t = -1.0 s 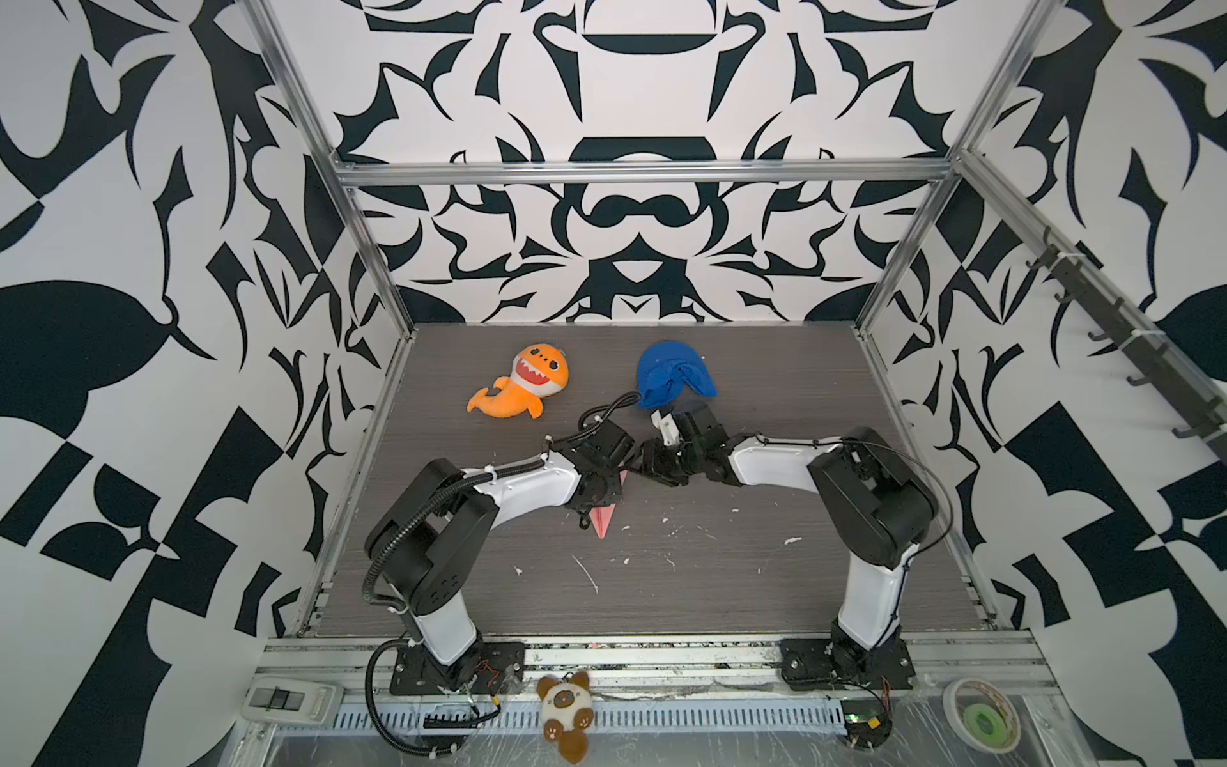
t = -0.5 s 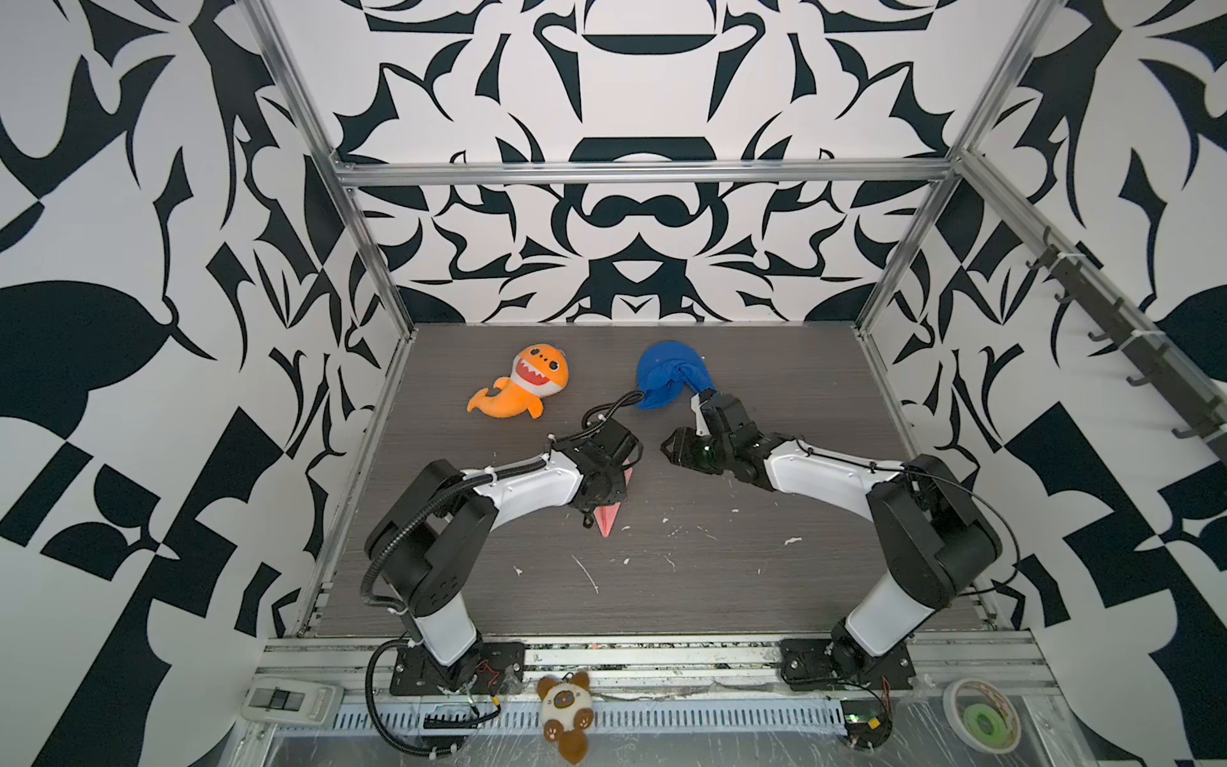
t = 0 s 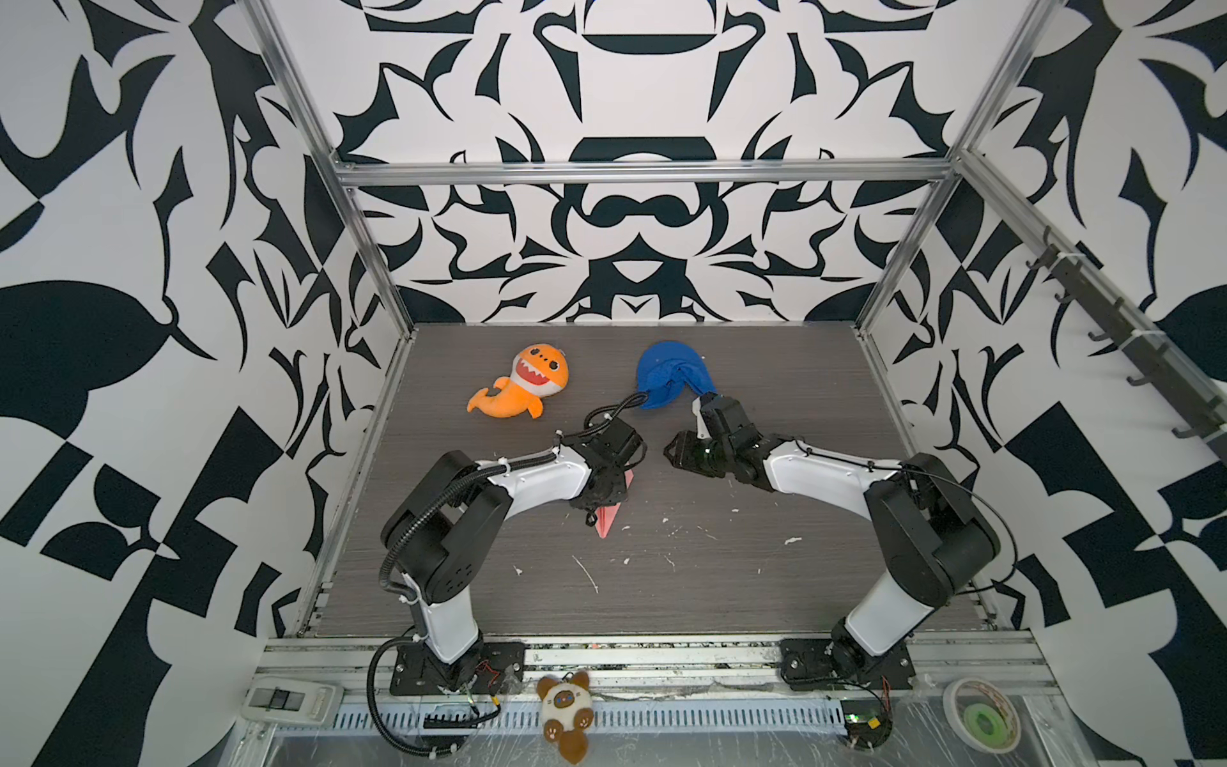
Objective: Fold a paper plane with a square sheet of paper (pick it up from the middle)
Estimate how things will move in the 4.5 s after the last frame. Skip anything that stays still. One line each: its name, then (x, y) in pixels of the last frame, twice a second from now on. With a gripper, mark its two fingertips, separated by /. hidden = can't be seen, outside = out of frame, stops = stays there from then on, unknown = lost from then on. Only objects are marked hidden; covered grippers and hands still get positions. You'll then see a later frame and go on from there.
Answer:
pink paper plane: (610, 491) (610, 481) (627, 456) stops
robot's left gripper: (599, 495)/(606, 494) (604, 486)/(606, 486) (626, 457)/(628, 456) (631, 461)/(636, 461) (625, 458)/(641, 458) (544, 418)/(588, 408) (409, 478)/(458, 448) (403, 479)/(451, 455) (434, 452)/(480, 439) (438, 443)/(483, 431)
robot's right gripper: (665, 451)/(681, 456) (669, 451)/(685, 456) (713, 438)/(729, 445) (713, 448)/(728, 455) (710, 441)/(733, 451) (747, 388)/(788, 396) (806, 443)/(851, 454) (786, 437)/(828, 440) (769, 439)/(814, 438) (773, 437)/(818, 437)

